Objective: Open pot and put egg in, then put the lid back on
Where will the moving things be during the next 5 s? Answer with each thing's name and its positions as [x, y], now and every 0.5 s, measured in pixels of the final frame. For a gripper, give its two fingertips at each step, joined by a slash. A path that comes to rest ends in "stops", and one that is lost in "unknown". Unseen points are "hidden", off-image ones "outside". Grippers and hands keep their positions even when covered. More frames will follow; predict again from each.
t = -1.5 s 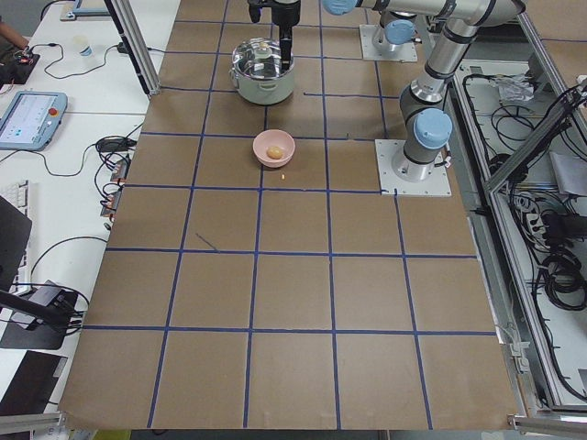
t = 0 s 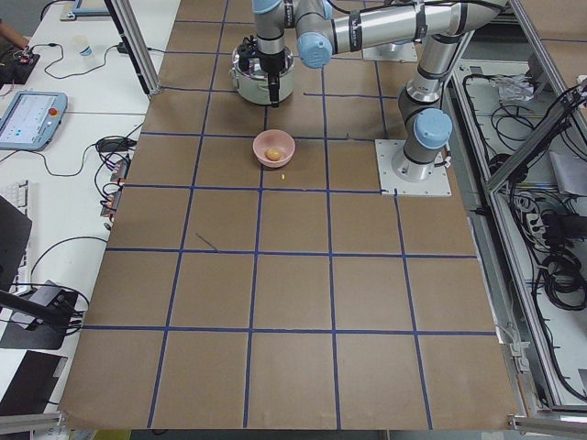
glass pot lid: [262, 59] [262, 59] [262, 59] [262, 59] [263, 53] [264, 38] [265, 22] [271, 12] [278, 2] stops
robot's left gripper: [276, 107]/[276, 89] [276, 123]/[276, 104] [273, 133]/[274, 114] [269, 141]/[274, 123] [273, 151]/[278, 133] [272, 152]/[278, 134] [272, 153]/[278, 136] [272, 156]/[280, 139] stops
robot's right gripper: outside [262, 10]/outside [258, 47]/[258, 32] [261, 56]/[261, 40] [262, 57]/[262, 42] [262, 56]/[262, 47] [260, 31]/[261, 23] outside outside stops

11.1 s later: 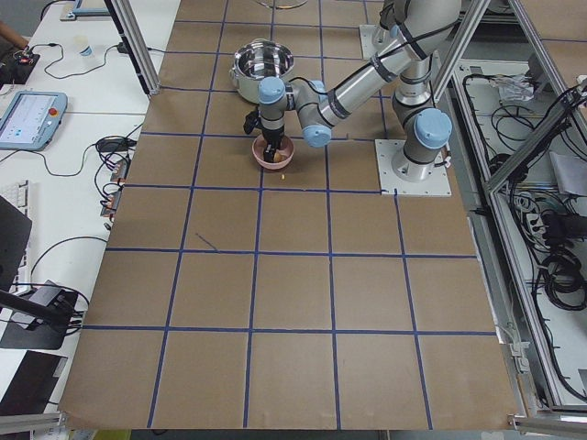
brown egg: [275, 157] [275, 156] [274, 155] [274, 154] [269, 140] [261, 119] [260, 99] [260, 79] [260, 68] [262, 71] [263, 74]
robot's left gripper: [272, 163]/[278, 149] [272, 163]/[278, 150] [273, 162]/[277, 153] [271, 161]/[275, 152] [267, 153]/[271, 144] [259, 129]/[262, 120] [252, 95]/[255, 86] [255, 77]/[257, 69] [256, 74]/[258, 66] [256, 77]/[258, 70] [260, 80]/[262, 74]

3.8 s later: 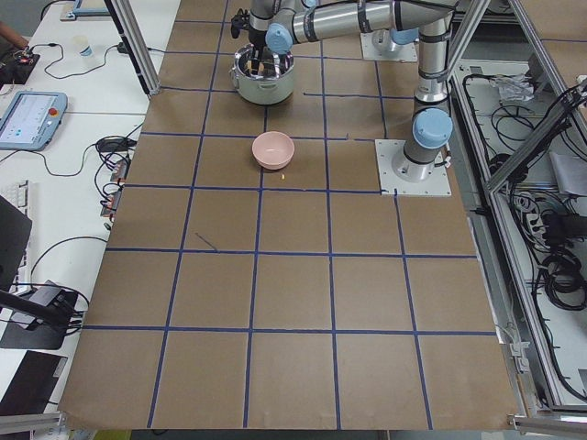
glass pot lid: [279, 1] [279, 1] [279, 1] [279, 1] [279, 1] [279, 1] [279, 1] [279, 1] [270, 20] [261, 40] [256, 52]
robot's left gripper: [255, 74]/[257, 66] [256, 75]/[258, 68] [259, 79]/[261, 72] [260, 81]/[263, 75] [261, 82]/[264, 76] [257, 78]/[260, 67] [254, 75]/[256, 60] [266, 77]/[266, 60] [283, 69]/[284, 52] [282, 70]/[283, 52] [280, 73]/[280, 56]
robot's right gripper: outside outside outside outside outside outside outside outside [259, 33]/[260, 26] [257, 47]/[258, 39] [256, 51]/[257, 43]

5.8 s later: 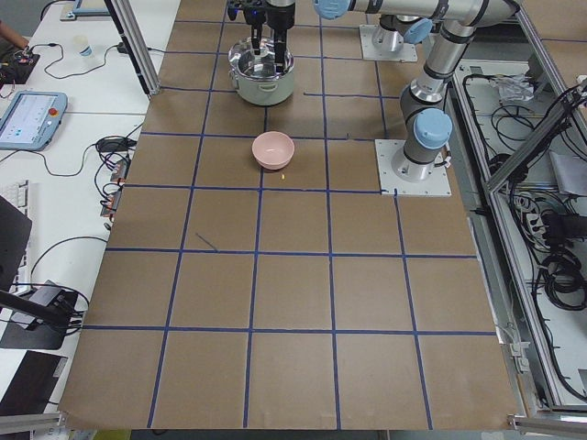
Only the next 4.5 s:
robot's right gripper: [258, 55]/[259, 46] [259, 55]/[260, 47] [260, 56]/[261, 47] [261, 57]/[262, 48] [261, 57]/[262, 49] [262, 57]/[263, 49] [262, 57]/[263, 49] [261, 54]/[263, 41] [273, 10]/outside outside

